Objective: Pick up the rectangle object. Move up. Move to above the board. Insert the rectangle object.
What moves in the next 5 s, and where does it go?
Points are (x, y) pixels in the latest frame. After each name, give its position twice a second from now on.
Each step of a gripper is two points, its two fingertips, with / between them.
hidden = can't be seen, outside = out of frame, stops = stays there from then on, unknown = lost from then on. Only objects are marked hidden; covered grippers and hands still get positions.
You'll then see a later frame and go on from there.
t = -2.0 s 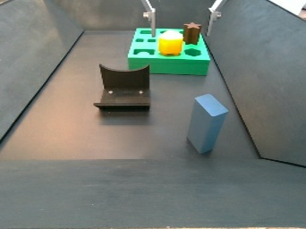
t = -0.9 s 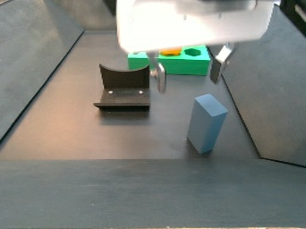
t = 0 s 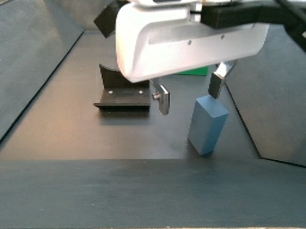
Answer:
blue rectangular block: (207, 125) (207, 125) (207, 125) (204, 124) (205, 122) (206, 112) (207, 96) (205, 71) (203, 38) (202, 6) (196, 0)
gripper: (167, 110)/(210, 97) (182, 105)/(224, 91) (181, 121)/(220, 107) (194, 123)/(211, 117) (194, 119)/(211, 113) (198, 116)/(215, 109) (199, 96)/(218, 91) (191, 71)/(211, 66) (187, 34)/(210, 31) outside outside

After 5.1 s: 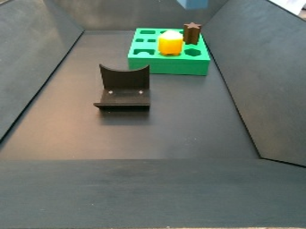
blue rectangular block: (195, 0) hidden hidden hidden hidden hidden hidden hidden hidden (168, 0) (161, 0)

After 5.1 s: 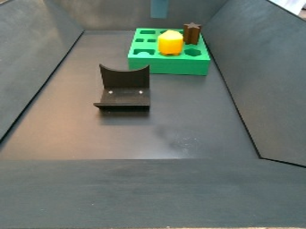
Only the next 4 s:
blue rectangular block: (160, 0) (155, 4) (152, 10) (149, 15) (146, 16) (147, 17) (149, 20) (151, 26) (152, 30)
gripper: outside outside/(155, 1) (153, 4)/(152, 9) (149, 9)/(148, 14) (147, 10)/(146, 15) (148, 11)/(147, 16) (150, 15)/(150, 20) (152, 20)/(152, 25) (152, 26)/(152, 30)

